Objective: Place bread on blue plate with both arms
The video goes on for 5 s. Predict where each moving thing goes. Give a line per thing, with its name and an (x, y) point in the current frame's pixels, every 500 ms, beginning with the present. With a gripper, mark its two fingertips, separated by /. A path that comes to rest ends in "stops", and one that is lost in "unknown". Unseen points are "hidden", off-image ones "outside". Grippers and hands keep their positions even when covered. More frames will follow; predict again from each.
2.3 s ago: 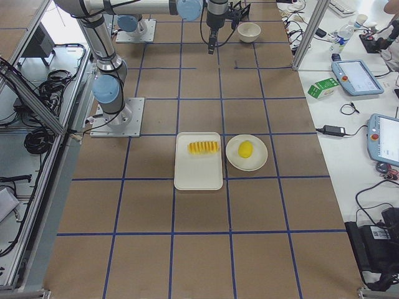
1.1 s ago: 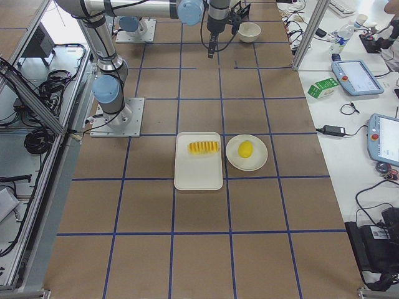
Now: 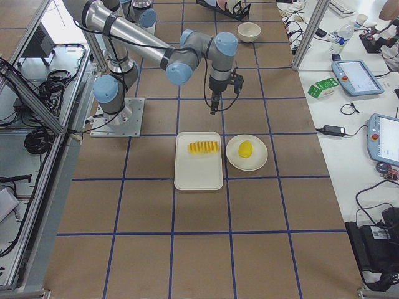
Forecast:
ridged yellow bread: (203, 147) (203, 147) (203, 147) (203, 147) (203, 147) (205, 145) (210, 135) (217, 116) (223, 99) (221, 87) (219, 75)
blue plate: (211, 1) (211, 1) (211, 1) (211, 1) (211, 1) (211, 1) (211, 1) hidden hidden hidden (217, 49)
right gripper: (213, 114)/(213, 109) (209, 133)/(209, 127) (205, 147)/(206, 141) (202, 152)/(203, 145) (201, 152)/(203, 146) (203, 150)/(205, 144) (208, 139)/(210, 133) (216, 119)/(217, 114) (221, 102)/(223, 97) (220, 89)/(221, 84) (218, 76)/(219, 72)

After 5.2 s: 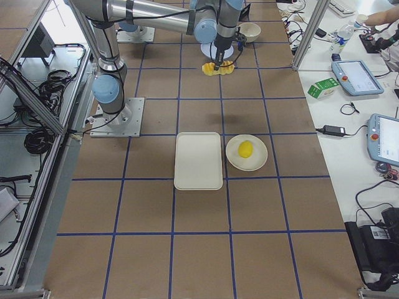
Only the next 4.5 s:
ridged yellow bread: (218, 69) (219, 65) (219, 62) (220, 58) (220, 58) (219, 59) stops
blue plate: (217, 49) (218, 54) (219, 59) (221, 64) stops
right gripper: (217, 70)/(218, 66) (218, 66)/(218, 63) (218, 63)/(219, 59) (219, 60)/(219, 56) (219, 60)/(219, 56) (219, 61)/(219, 57) (219, 63)/(219, 59) (216, 60)/(216, 57) (212, 58)/(212, 54) (209, 55)/(209, 51)
left gripper: (216, 40)/(216, 39) (218, 45)/(218, 44) (219, 50)/(219, 48) (220, 55)/(220, 53) (220, 55)/(220, 52) (220, 54)/(220, 51) (220, 54)/(220, 51) outside outside outside

